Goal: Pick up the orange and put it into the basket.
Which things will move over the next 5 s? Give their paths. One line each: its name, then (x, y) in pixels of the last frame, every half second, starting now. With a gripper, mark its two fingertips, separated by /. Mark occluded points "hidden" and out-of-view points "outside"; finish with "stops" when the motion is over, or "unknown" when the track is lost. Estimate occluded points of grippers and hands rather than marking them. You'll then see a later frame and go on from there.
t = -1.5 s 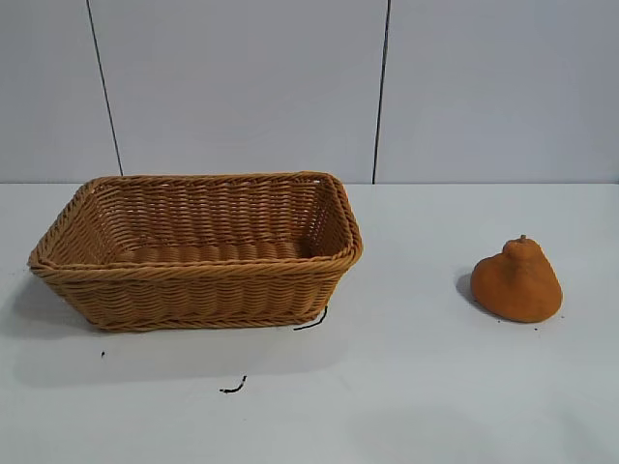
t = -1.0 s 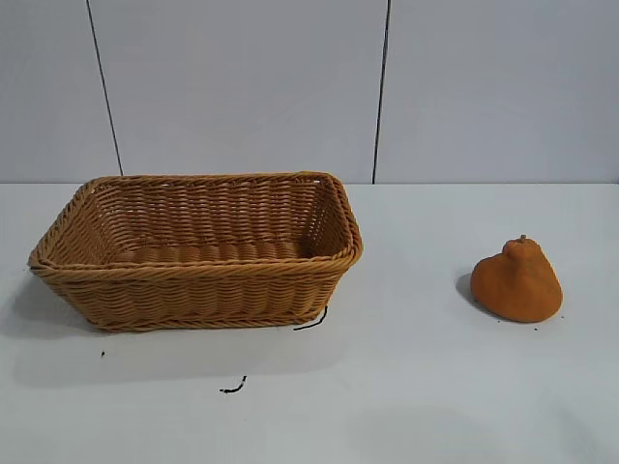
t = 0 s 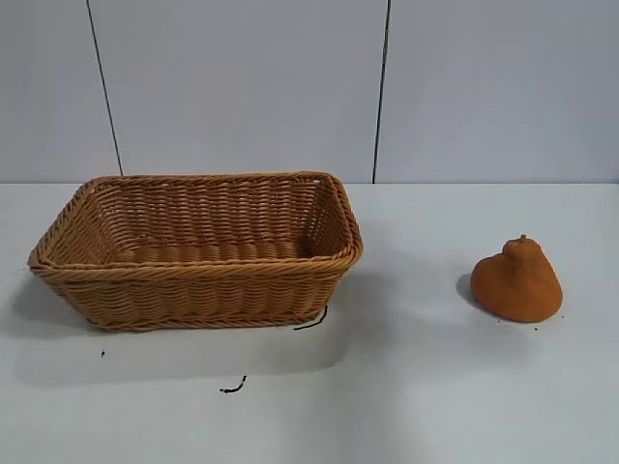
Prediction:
orange with knobby top: (516, 281) (516, 281) (516, 281) (517, 246) (518, 212) (497, 91) (386, 95) (254, 156) (247, 197) (245, 237) (244, 254)
black robot gripper: outside (527, 160)/(617, 160) (497, 247)/(585, 251) (506, 230)/(563, 225) (516, 213)/(541, 199) (493, 94)/(517, 83) (383, 97)/(407, 85) (252, 163)/(273, 148) (262, 144)/(304, 128) (277, 120)/(341, 104) (381, 99)/(455, 90)

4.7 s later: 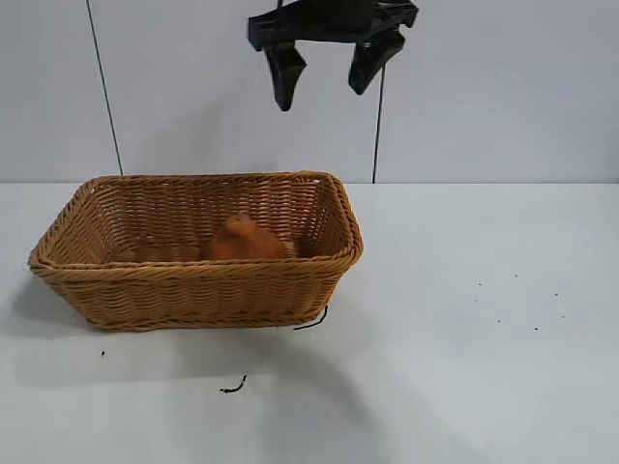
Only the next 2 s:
black robot gripper: (284, 110)/(358, 94) (439, 101)/(513, 95) (521, 136)/(596, 135) outside outside

